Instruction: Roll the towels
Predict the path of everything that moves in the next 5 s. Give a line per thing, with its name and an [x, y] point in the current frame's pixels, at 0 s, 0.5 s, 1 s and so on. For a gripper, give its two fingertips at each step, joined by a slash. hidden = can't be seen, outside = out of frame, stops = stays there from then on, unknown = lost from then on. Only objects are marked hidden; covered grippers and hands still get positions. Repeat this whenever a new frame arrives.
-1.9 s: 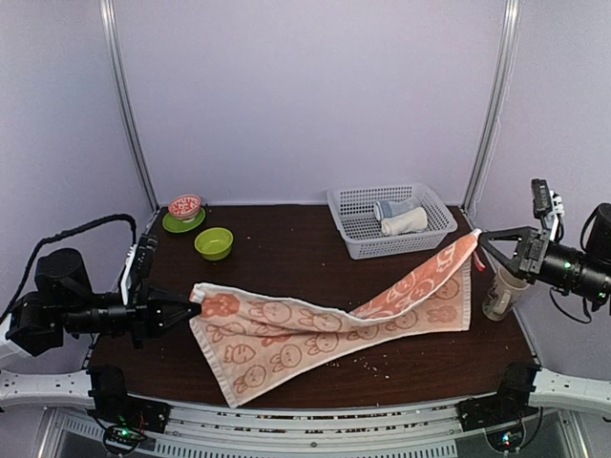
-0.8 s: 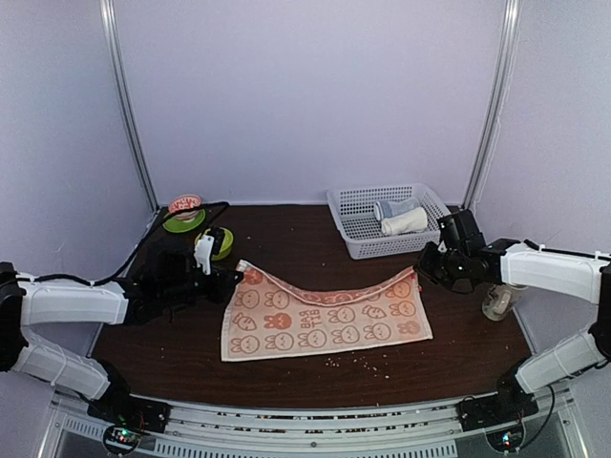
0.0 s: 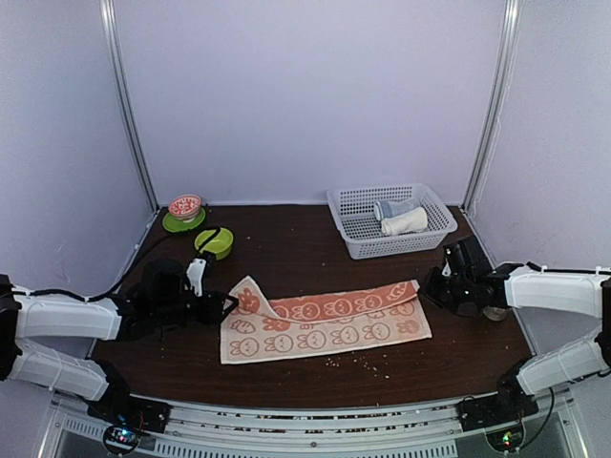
robot's left gripper: [225, 299]/[238, 301] [222, 299]/[238, 291] [242, 298]/[263, 281] [237, 295]/[252, 274] [243, 296]/[258, 276] [242, 273]/[260, 261] [242, 272]/[257, 272] [251, 286]/[262, 287] [255, 289]/[255, 289] [244, 290]/[244, 290] [233, 308]/[233, 308]

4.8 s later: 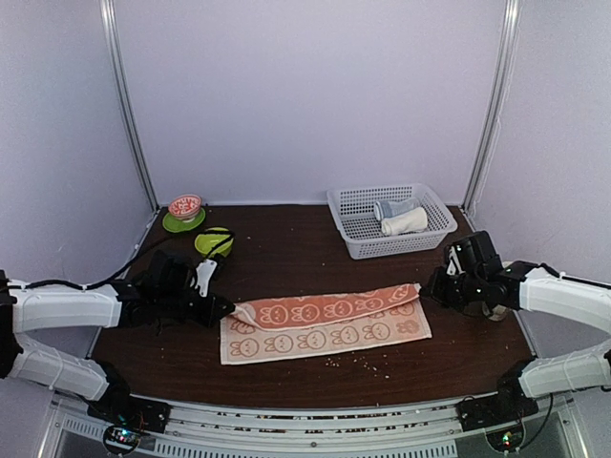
orange bunny-print towel: [324, 325] [324, 327] [325, 328] [325, 330] [325, 332] [322, 335] stops
robot's left gripper: [233, 308]/[233, 308] [227, 303]/[227, 304] [223, 318]/[223, 318] [222, 337]/[222, 337] [218, 333]/[218, 333] [216, 346]/[217, 347] [203, 313]/[228, 318] [212, 324]/[246, 318] [235, 351]/[254, 349] [237, 335]/[251, 336] [260, 347]/[266, 348]
robot's right gripper: [421, 292]/[421, 292] [425, 294]/[425, 294] [428, 311]/[428, 311] [428, 319]/[428, 319] [428, 317]/[428, 317] [428, 330]/[428, 330] [415, 294]/[431, 302] [408, 310]/[417, 314] [412, 331]/[418, 333] [412, 295]/[423, 300] [403, 305]/[410, 308]

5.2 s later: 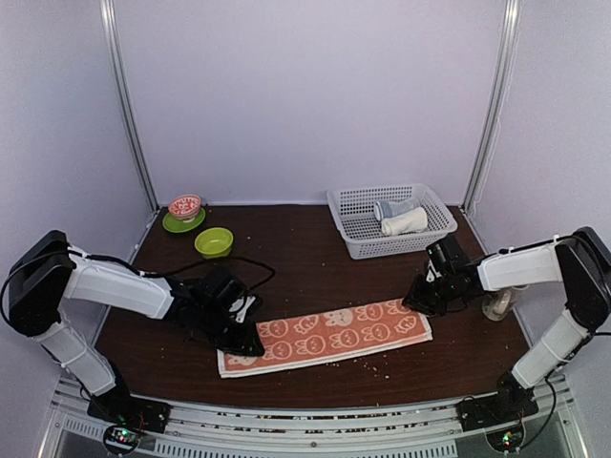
orange bunny-print towel: [323, 338] [322, 338] [322, 338] [323, 338] [321, 337] [326, 336] [346, 333] [344, 333] [325, 338] [313, 343] [308, 345]
robot's left gripper: [258, 353]/[263, 354] [258, 334]/[268, 335] [252, 342]/[261, 343] [261, 329]/[269, 331] [262, 326]/[269, 329] [258, 321]/[266, 323] [257, 321]/[264, 323] [259, 313]/[266, 314] [242, 322]/[248, 323] [229, 333]/[235, 333] [226, 335]/[232, 335]
robot's right gripper: [404, 302]/[411, 307] [397, 299]/[407, 303] [407, 335]/[419, 339] [425, 323]/[440, 331] [424, 330]/[435, 335] [419, 336]/[419, 337] [442, 314]/[443, 314] [422, 296]/[423, 296] [325, 324]/[326, 324] [291, 338]/[292, 337] [281, 349]/[282, 349]

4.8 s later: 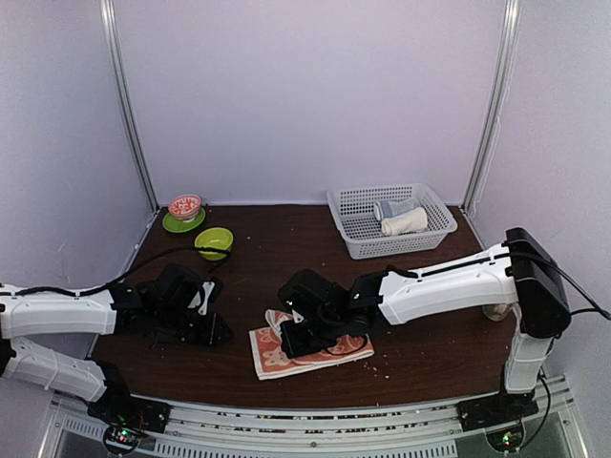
robot's left gripper: [226, 335]/[233, 335] [231, 341]/[235, 341] [249, 343]/[249, 343] [259, 346]/[259, 346] [253, 346]/[259, 346] [231, 348]/[245, 347] [219, 345]/[232, 345] [248, 322]/[260, 321] [264, 318]/[275, 318] [289, 347]/[295, 348] [286, 367]/[291, 368]
robot's right gripper: [284, 348]/[285, 348] [274, 352]/[275, 352] [276, 355]/[277, 355] [271, 352]/[272, 352] [269, 361]/[270, 361] [267, 363]/[269, 363] [268, 346]/[290, 342] [333, 331]/[353, 325] [358, 329]/[376, 325] [333, 309]/[335, 309] [343, 308]/[346, 308]

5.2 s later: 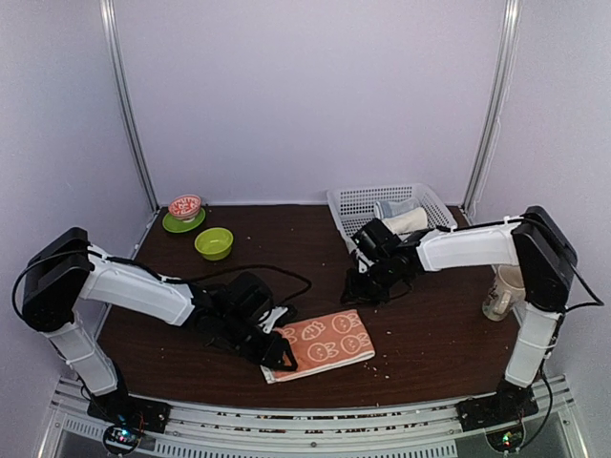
orange bunny-print towel: [314, 346] [314, 346] [318, 346] [316, 345] [316, 344] [316, 344] [351, 341] [361, 340] [353, 340] [349, 342] [347, 342]
robot's left gripper: [283, 365]/[296, 368] [303, 328]/[317, 330] [287, 335]/[297, 336] [283, 330]/[296, 331] [284, 322]/[299, 325] [278, 333]/[291, 336] [284, 333]/[297, 336] [321, 317]/[333, 319] [318, 339]/[329, 340] [319, 339]/[330, 340] [329, 328]/[340, 328]
robot's right gripper: [341, 301]/[350, 303] [355, 347]/[361, 347] [363, 355]/[369, 356] [364, 340]/[379, 342] [367, 335]/[382, 339] [361, 343]/[367, 345] [396, 337]/[397, 338] [406, 332]/[406, 332] [384, 335]/[384, 335] [369, 344]/[370, 344] [355, 350]/[371, 349]

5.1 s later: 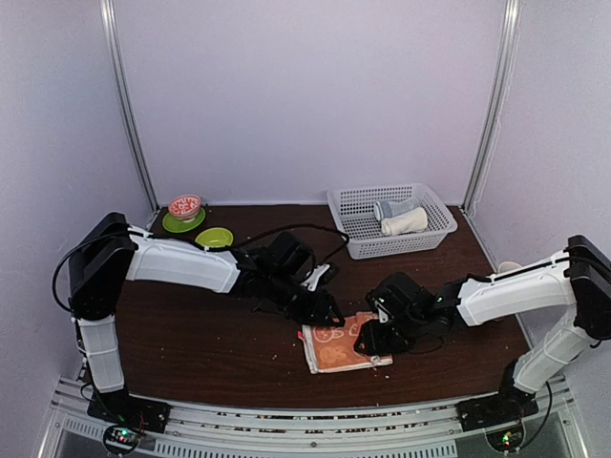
orange bunny-print towel: [347, 343] [345, 343] [345, 343] [344, 342] [343, 342] [344, 343] [345, 342] [349, 342] [358, 339] stops
robot's left gripper: [333, 325]/[344, 325] [362, 317]/[368, 315] [366, 324]/[369, 323] [364, 325]/[367, 324] [364, 326]/[367, 325] [362, 329]/[365, 327] [361, 329]/[364, 328] [357, 328]/[361, 327] [341, 324]/[346, 323] [333, 333]/[336, 333] [334, 334]/[336, 334]
robot's right gripper: [354, 349]/[371, 349] [351, 348]/[370, 348] [351, 350]/[371, 348] [373, 342]/[381, 341] [368, 356]/[378, 354] [383, 338]/[399, 341] [364, 340]/[377, 345] [379, 340]/[381, 341] [391, 331]/[393, 331] [384, 327]/[386, 327] [390, 322]/[392, 322]

